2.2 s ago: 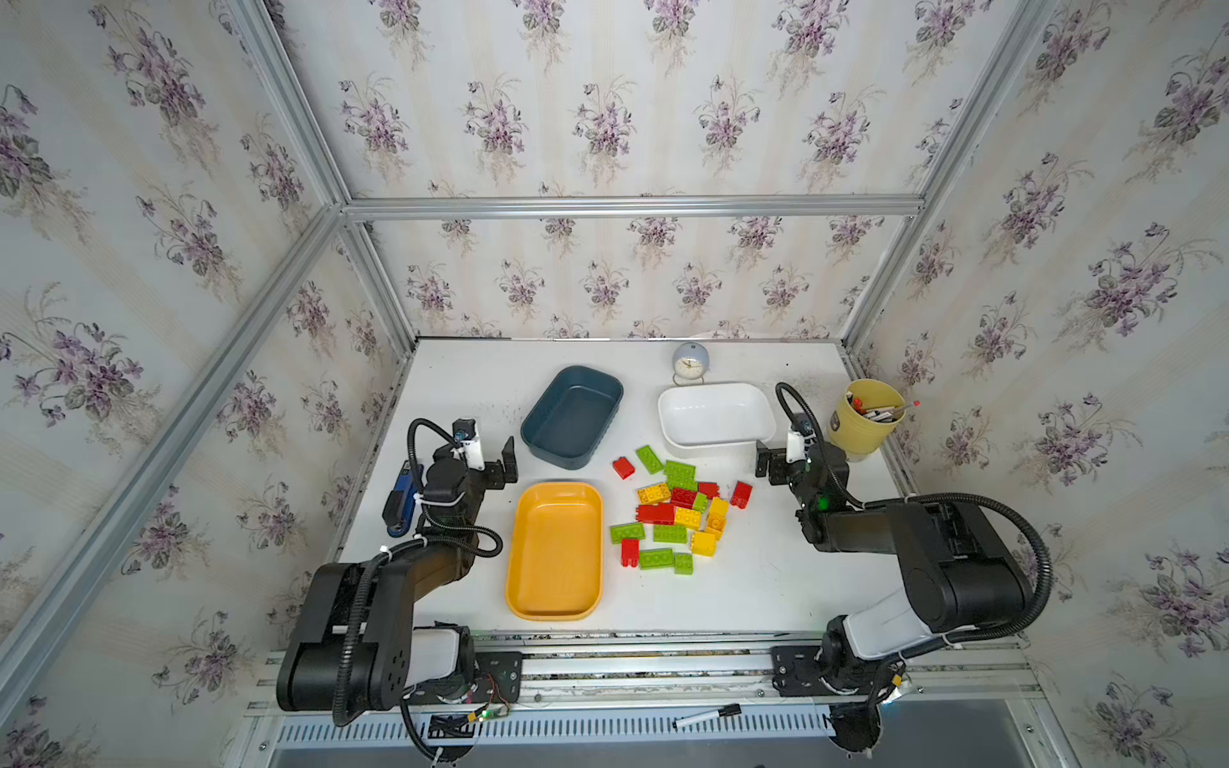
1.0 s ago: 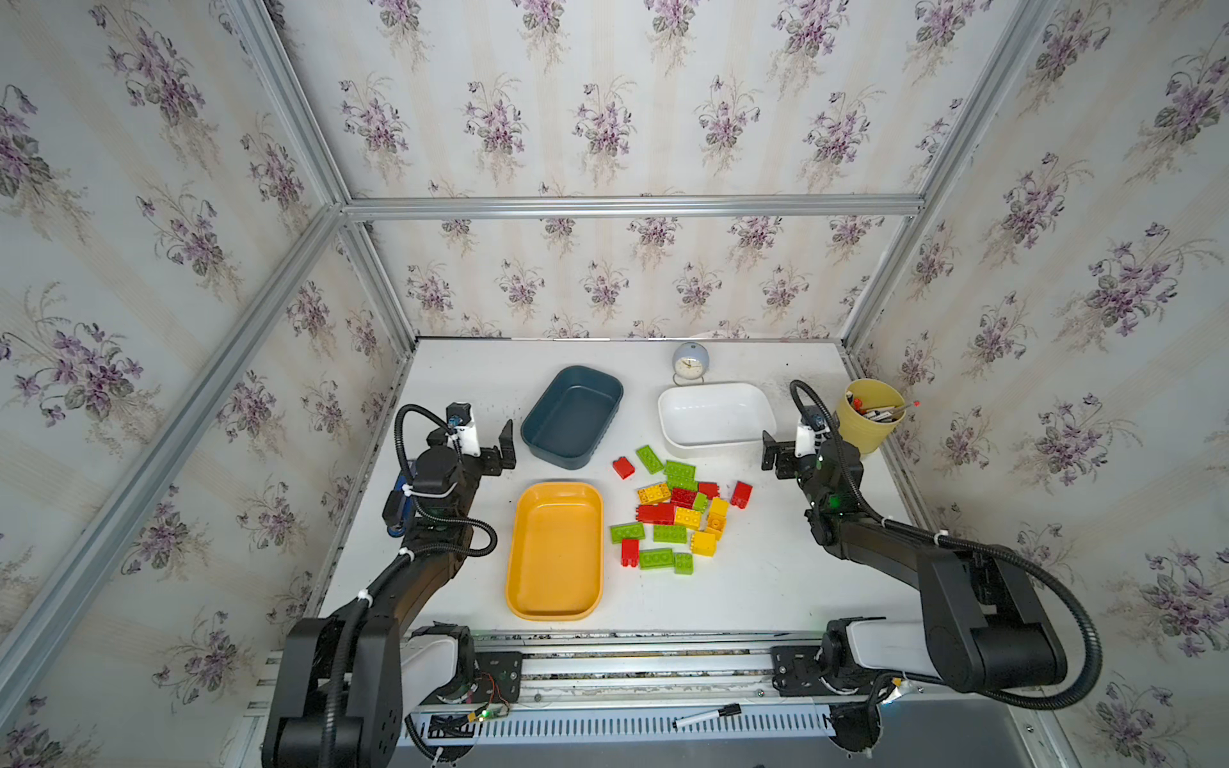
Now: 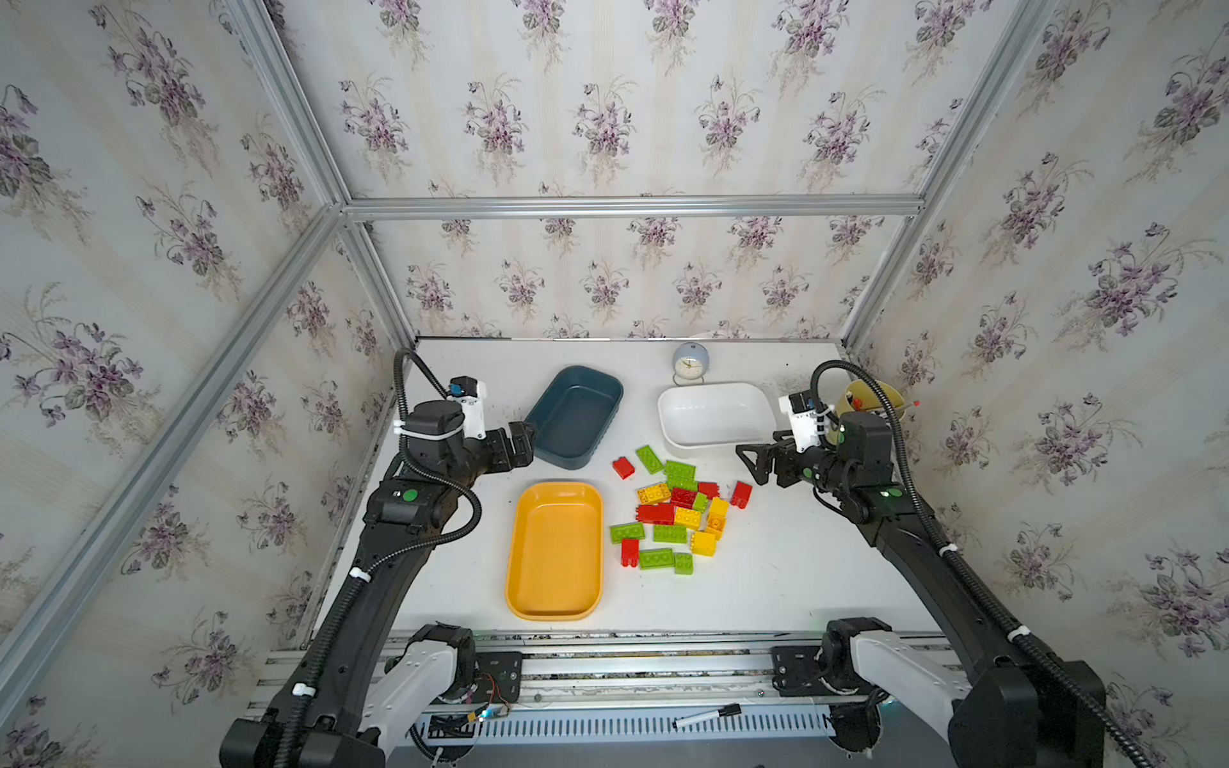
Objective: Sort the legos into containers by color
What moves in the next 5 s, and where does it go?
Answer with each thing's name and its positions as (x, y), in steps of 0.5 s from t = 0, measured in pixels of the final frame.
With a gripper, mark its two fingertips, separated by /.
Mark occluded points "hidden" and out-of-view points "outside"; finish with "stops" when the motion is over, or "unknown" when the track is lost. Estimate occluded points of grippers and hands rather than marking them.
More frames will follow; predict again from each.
small red lego brick: (622, 467) (622, 467) (622, 467) hidden hidden hidden hidden hidden hidden hidden (570, 424)
robot's left gripper: (489, 434)/(535, 428) (521, 446)/(567, 440) (583, 456)/(630, 444) (596, 470)/(637, 453) (608, 470)/(641, 455) (609, 470)/(635, 457) (613, 471)/(631, 462) (616, 448)/(630, 443) (572, 410)/(588, 408) (564, 410)/(578, 411) (556, 402)/(588, 405)

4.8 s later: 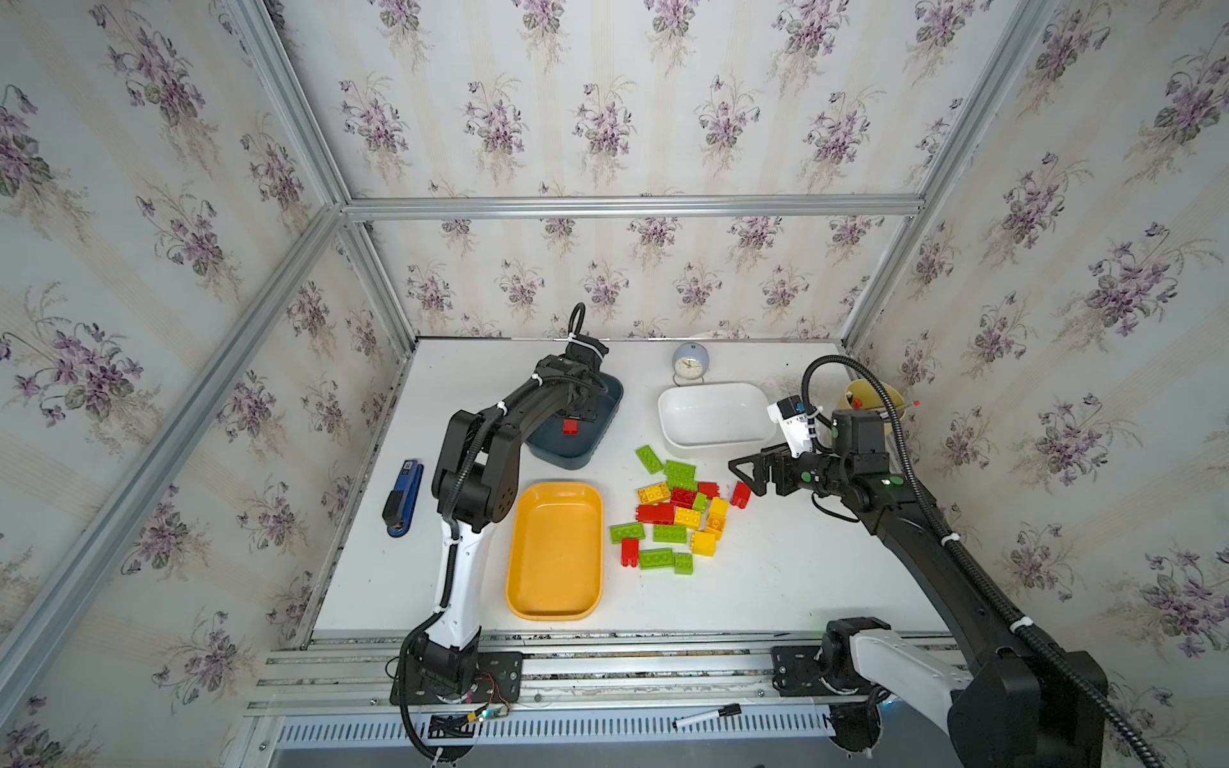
long green lego brick: (649, 459) (649, 459) (649, 459) (649, 459) (649, 459) (649, 459) (646, 457) (639, 447) (601, 470) (560, 515) (549, 534)
robot's left gripper: (555, 408)/(584, 412) (585, 418)/(620, 421) (610, 463)/(647, 461) (633, 464)/(662, 454) (636, 463)/(659, 455) (636, 459)/(655, 453) (633, 461)/(650, 457) (631, 452)/(644, 450) (595, 457)/(610, 457) (544, 521)/(560, 520) (540, 509)/(574, 508)

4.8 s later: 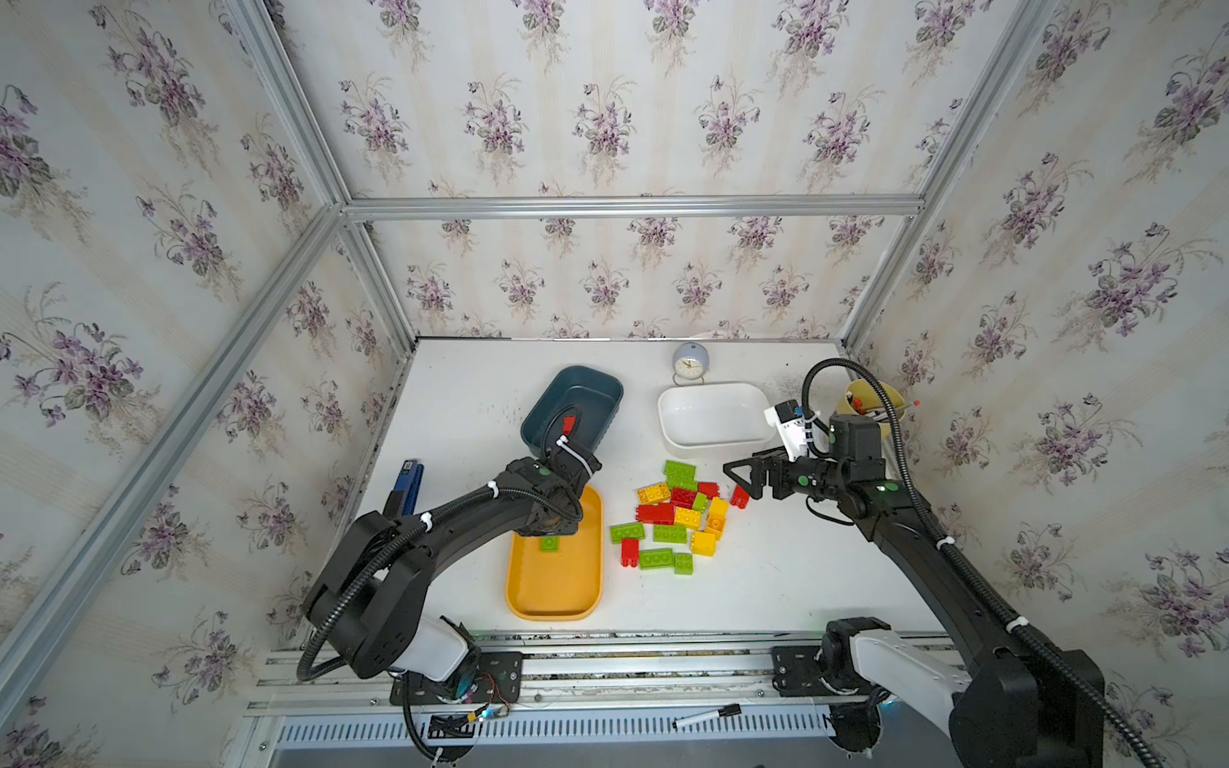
yellow lego brick: (653, 493) (653, 493) hidden hidden hidden hidden hidden hidden hidden (676, 419) (676, 419)
robot's left gripper: (536, 523)/(561, 523) (576, 479)/(616, 484) (636, 475)/(663, 494) (645, 481)/(664, 500) (643, 479)/(657, 494) (642, 484)/(651, 494) (672, 426)/(685, 435) (679, 407)/(696, 415) (654, 398)/(688, 414) (628, 476)/(651, 503) (643, 491)/(654, 521)

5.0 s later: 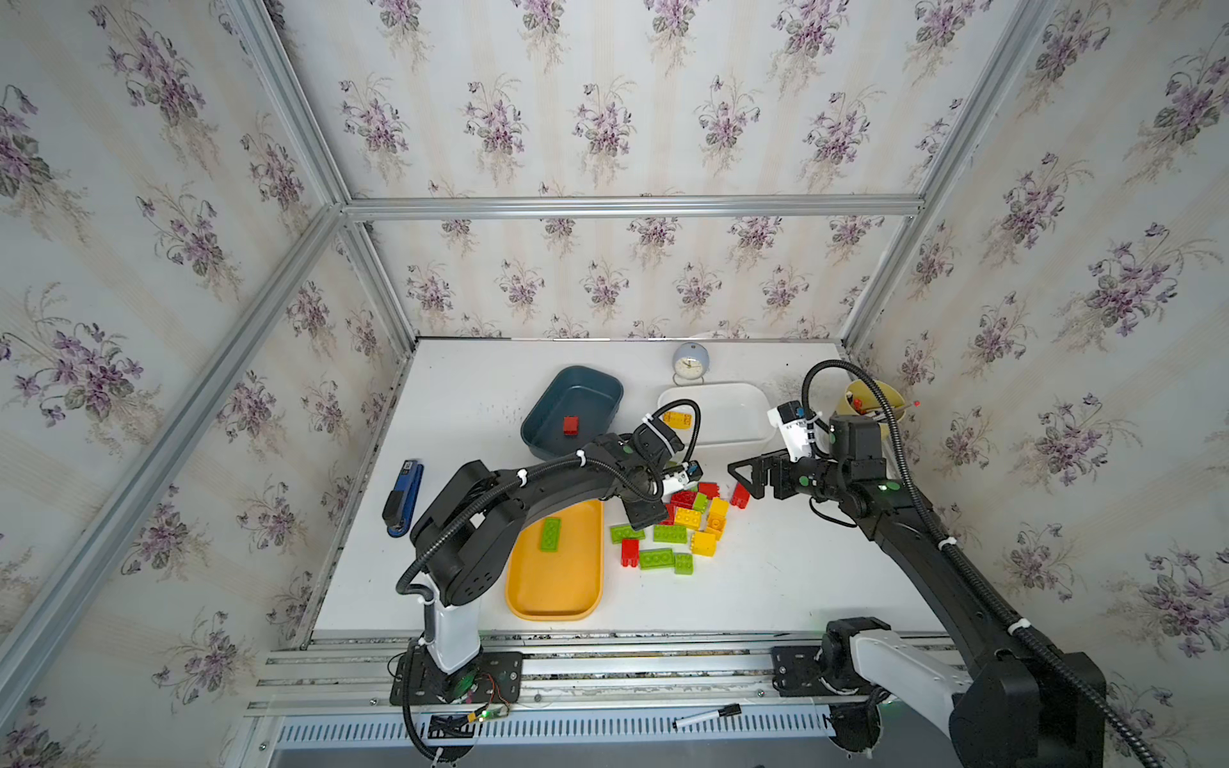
robot's left gripper: (643, 491)/(654, 521) (644, 500)/(652, 527) (648, 506)/(652, 520) (647, 474)/(653, 489) (598, 397)/(609, 405) (576, 384)/(599, 393) (583, 399)/(614, 413) (623, 472)/(645, 497) (623, 511)/(638, 538) (622, 516)/(637, 544) (622, 524)/(630, 541)

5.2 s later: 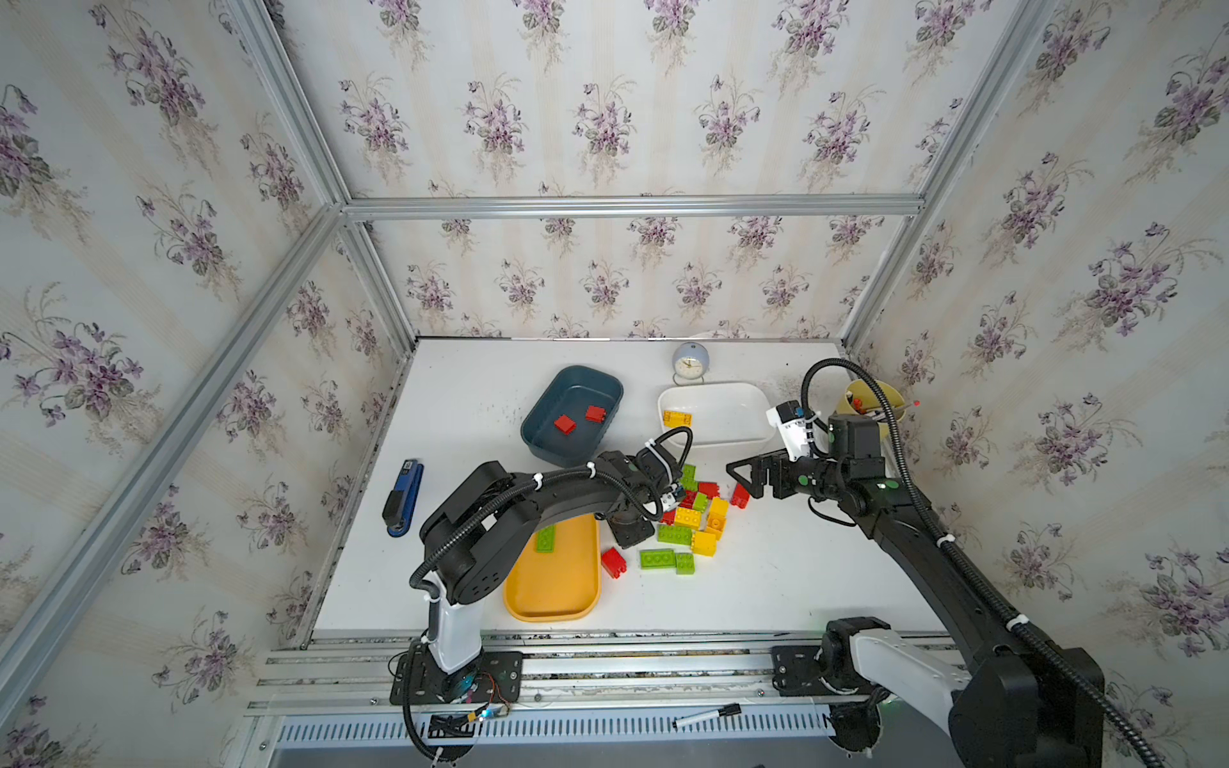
robot's left gripper: (625, 524)/(631, 537) (624, 471)/(634, 483) (556, 506)/(571, 510) (558, 507)/(588, 508) (609, 510)/(644, 509) (620, 546)/(652, 529) (619, 572)/(644, 548) (609, 570)/(631, 551) (605, 571)/(621, 558) (617, 558)/(630, 548) (624, 489)/(640, 482)
robot's right gripper: (727, 468)/(757, 460) (727, 465)/(756, 456) (714, 471)/(741, 460) (712, 473)/(739, 462) (713, 476)/(739, 465) (716, 488)/(742, 476) (723, 512)/(748, 500) (722, 514)/(748, 503) (722, 517)/(748, 506) (722, 518)/(748, 507) (719, 499)/(743, 490)

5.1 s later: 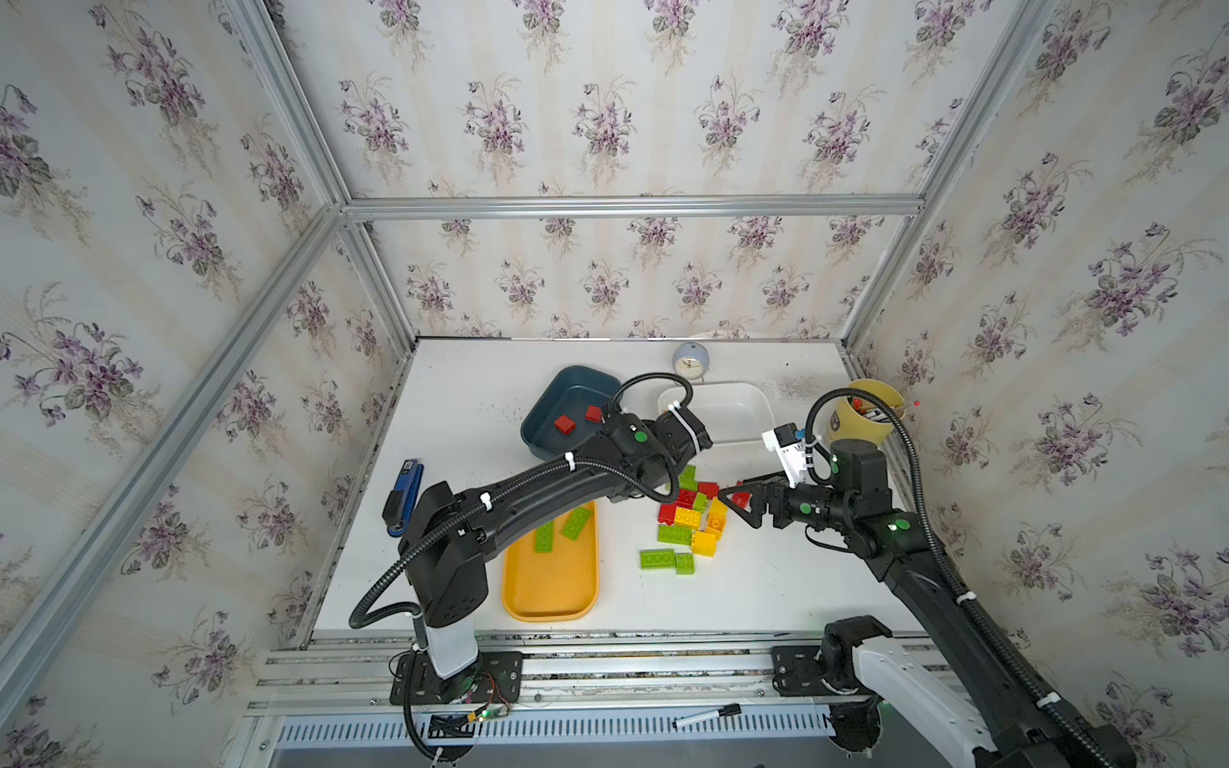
long green lego brick: (657, 559) (657, 559) (657, 559) (657, 559) (657, 559) (657, 559) (657, 559) (657, 559) (653, 554) (628, 546) (576, 555)
robot's left gripper: (620, 477)/(636, 471) (584, 414)/(599, 413) (573, 393)/(587, 393) (567, 387)/(604, 386) (577, 428)/(621, 427) (572, 469)/(610, 475) (552, 472)/(587, 474) (544, 473)/(578, 473) (541, 475)/(575, 474) (531, 469)/(565, 465) (522, 468)/(555, 460)
robot's right gripper: (719, 495)/(742, 486) (716, 475)/(739, 467) (717, 475)/(741, 467) (717, 475)/(742, 467) (712, 486)/(736, 467) (673, 548)/(685, 504) (661, 584)/(658, 540) (652, 575)/(647, 543) (653, 569)/(651, 551) (606, 547)/(604, 528) (546, 560)/(542, 541)

